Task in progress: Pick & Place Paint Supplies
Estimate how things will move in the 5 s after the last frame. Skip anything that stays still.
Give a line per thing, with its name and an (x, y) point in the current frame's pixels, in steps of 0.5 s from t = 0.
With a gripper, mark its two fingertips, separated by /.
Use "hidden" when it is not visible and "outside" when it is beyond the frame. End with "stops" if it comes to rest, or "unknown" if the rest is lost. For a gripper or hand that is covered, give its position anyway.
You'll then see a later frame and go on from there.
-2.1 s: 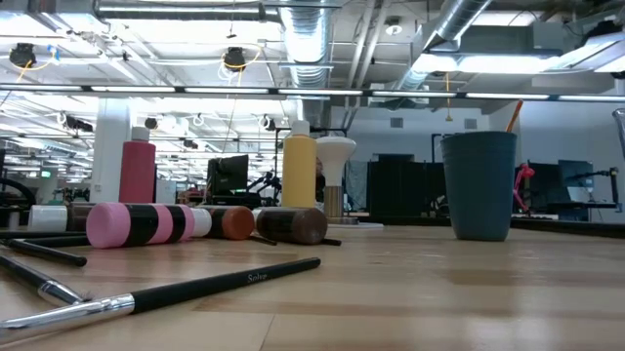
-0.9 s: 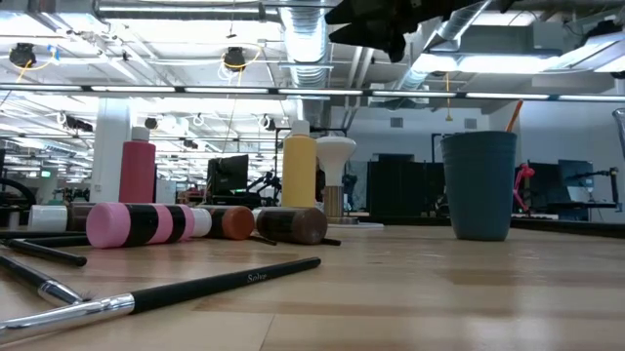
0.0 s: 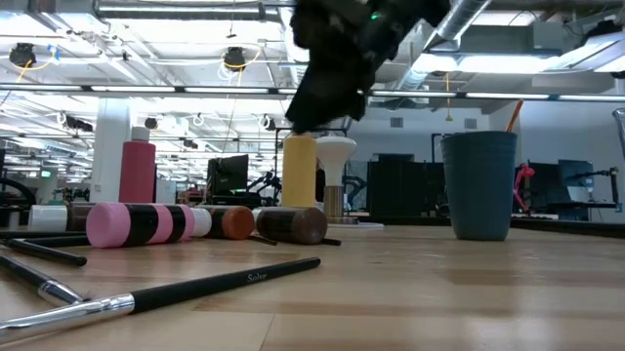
brown paint bottle: (289, 225) (289, 225) (290, 225) (293, 224) (294, 223) (291, 203) (287, 132) hidden hidden hidden hidden
robot's right gripper: (287, 124)/(293, 134) (300, 157)/(307, 162) (300, 179)/(316, 183) (296, 233)/(319, 229) (302, 234)/(318, 231) (307, 222)/(315, 221) (304, 105)/(311, 109) outside outside outside outside

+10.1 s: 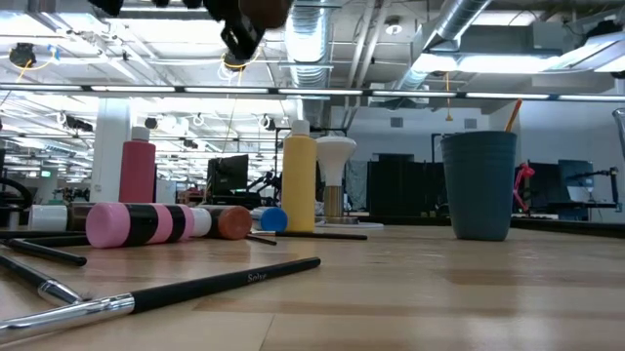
brown paint bottle: (270, 2) (306, 18) (299, 14) (302, 14) (306, 13) (307, 15) (306, 18) (352, 34) (477, 1) hidden hidden
black-handled paintbrush: (37, 250) (38, 250) (41, 250) (49, 249) (59, 248) (64, 248) stops
robot's left gripper: outside (321, 6)/outside (318, 5)/outside (321, 6)/outside (324, 1)/outside (322, 2)/outside (320, 3)/outside (324, 0)/outside outside outside outside
robot's right gripper: outside outside/(366, 5) outside/(345, 10) outside/(340, 5) outside/(328, 18) outside/(316, 12) outside outside/(354, 20) outside outside outside

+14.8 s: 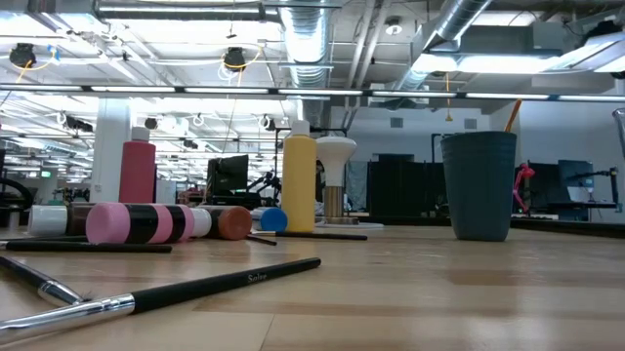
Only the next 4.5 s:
robot's left gripper: outside outside outside outside outside (257, 27)/(253, 4) (233, 73)/(227, 53) (244, 65)/(234, 39) (242, 82)/(236, 58) (224, 159)/(217, 146)
robot's right gripper: outside outside outside outside outside/(335, 1) (321, 59)/(321, 60) (321, 65)/(321, 67) stops

